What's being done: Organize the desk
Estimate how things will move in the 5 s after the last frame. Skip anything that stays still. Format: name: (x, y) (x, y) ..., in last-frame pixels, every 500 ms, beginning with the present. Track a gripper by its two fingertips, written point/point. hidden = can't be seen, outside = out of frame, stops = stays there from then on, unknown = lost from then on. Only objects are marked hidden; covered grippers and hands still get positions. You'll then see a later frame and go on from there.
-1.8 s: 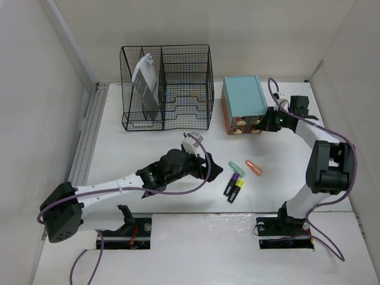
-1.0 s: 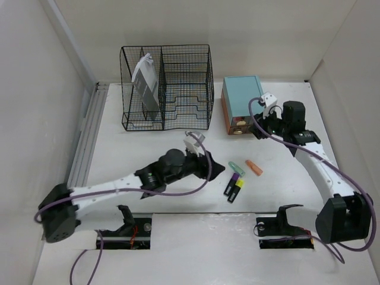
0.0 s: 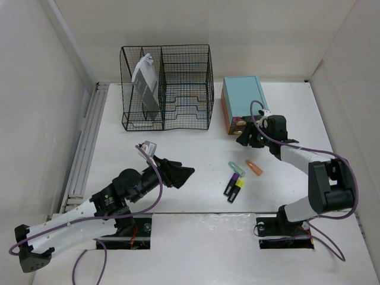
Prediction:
robot's left gripper: (182, 163)/(194, 168) (180, 162)/(193, 167) (179, 163)/(193, 167) (204, 163)/(210, 165) (234, 144)/(238, 143) (235, 137)/(242, 134) (231, 140)/(238, 135) (232, 138)/(239, 132) (235, 135)/(241, 129) stops
robot's right gripper: (236, 139)/(246, 140) (230, 133)/(239, 135) (232, 132)/(240, 134) (231, 129)/(231, 128) (268, 101)/(285, 92) (288, 107)/(289, 106) stops

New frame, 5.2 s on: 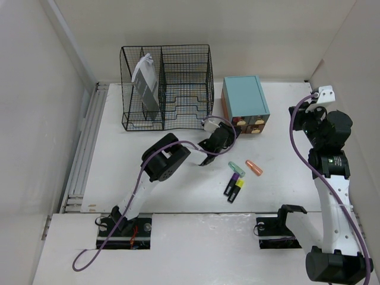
orange highlighter: (254, 167) (254, 167) (254, 167) (254, 167) (254, 167) (254, 167) (254, 167) (254, 167) (254, 168) (252, 167) (248, 156)
clear drawer with gold handle: (237, 129) (238, 131) (239, 135) (240, 141) stops
robot's left gripper: (237, 133)/(240, 130) (238, 136)/(241, 133) (241, 144)/(243, 142) (243, 156)/(251, 149) (245, 151)/(249, 149) (223, 173)/(235, 179) (207, 196)/(222, 205) (205, 204)/(223, 214) (205, 203)/(223, 212) stops
robot's right gripper: (290, 106)/(291, 106) (290, 107)/(291, 106) (290, 107)/(291, 107) (291, 107)/(292, 107) (280, 111)/(288, 109) (268, 135)/(273, 125) (259, 171)/(264, 160) (252, 170)/(257, 159) (248, 173)/(253, 162) (250, 170)/(252, 166) (241, 145)/(243, 141)

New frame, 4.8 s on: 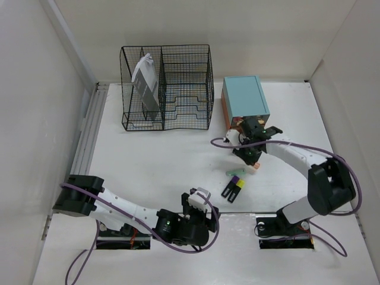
orange highlighter: (251, 162) (243, 145) (240, 136) (240, 137) (240, 138) (240, 138) (240, 138) hidden hidden (240, 138) (240, 138)
robot's left gripper: (201, 203)/(220, 213) (206, 203)/(225, 213) (207, 203)/(226, 214) (207, 196)/(225, 203) (219, 180)/(226, 183) (203, 178)/(215, 184) (190, 177)/(200, 181) (188, 179)/(198, 183) (188, 181)/(198, 185) stops
robot's right gripper: (247, 163)/(249, 160) (237, 138)/(240, 134) (237, 133)/(241, 129) (237, 134)/(240, 128) (245, 168)/(245, 161) (241, 171)/(240, 163) (240, 175)/(238, 168) (239, 176)/(238, 171) (232, 152)/(233, 146) (240, 138)/(242, 133) (241, 133)/(243, 130)

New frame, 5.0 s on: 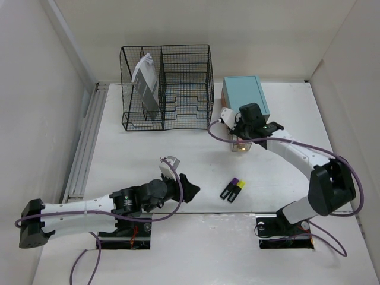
clear drawer with gold handle: (240, 141) (240, 141) hidden hidden (237, 129) stops
robot's left gripper: (189, 183)/(199, 187) (190, 183)/(199, 187) (190, 183)/(199, 187) (190, 184)/(199, 187) (190, 184)/(199, 188) (193, 186)/(202, 190) (194, 186)/(203, 190) (197, 185)/(206, 189) (200, 183)/(209, 188) stops
robot's right gripper: (242, 132)/(243, 130) (241, 150)/(241, 150) (241, 140)/(241, 140) (242, 130)/(242, 130) (242, 134)/(256, 116) (261, 132)/(269, 133) (254, 132)/(260, 136) (252, 129)/(258, 134) (251, 129)/(256, 133) (253, 130)/(257, 133) (255, 140)/(259, 143)

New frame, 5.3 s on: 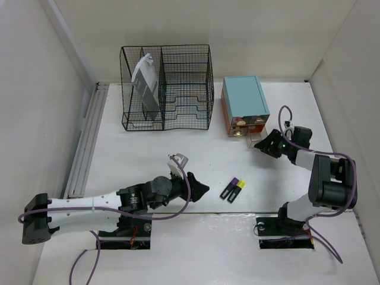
black highlighter with purple cap: (229, 188) (229, 188) (229, 188) hidden hidden hidden (256, 126) (259, 130) (263, 125) (260, 129) (257, 135)
robot's left gripper: (200, 182)/(208, 187) (203, 184)/(212, 188) (217, 182)/(227, 190) (225, 182)/(233, 190) (231, 182)/(236, 187) (232, 177)/(236, 180) (252, 125)/(257, 128) (260, 129)/(264, 132) (266, 117)/(269, 119) (262, 121)/(266, 124) (258, 132)/(261, 134)
robot's right gripper: (255, 145)/(260, 149) (251, 143)/(258, 144) (262, 122)/(262, 122) (263, 126)/(263, 126) (263, 127)/(263, 127) (280, 119)/(280, 119) (301, 112)/(301, 112) stops

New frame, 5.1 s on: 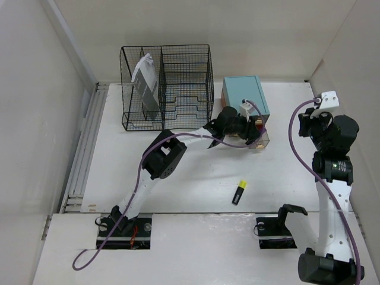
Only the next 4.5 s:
black highlighter with purple cap: (256, 137) (258, 126) (259, 129) (259, 132) (258, 135) (257, 138) (255, 134) stops
robot's left gripper: (258, 132)/(261, 134) (260, 123)/(263, 125) (260, 126)/(263, 128) (261, 126)/(265, 129) (261, 126)/(267, 130) (253, 134)/(254, 135) (251, 134)/(254, 136) (252, 144)/(254, 145) (188, 174)/(205, 178) (181, 174)/(194, 175)
robot's right gripper: (300, 113)/(300, 113) (300, 113)/(300, 113) (300, 113)/(300, 113) (300, 113)/(300, 113) (301, 113)/(301, 113) (301, 113)/(301, 113) (301, 113)/(301, 113) (277, 129)/(282, 124) (250, 181)/(244, 166) (239, 194)/(232, 187)

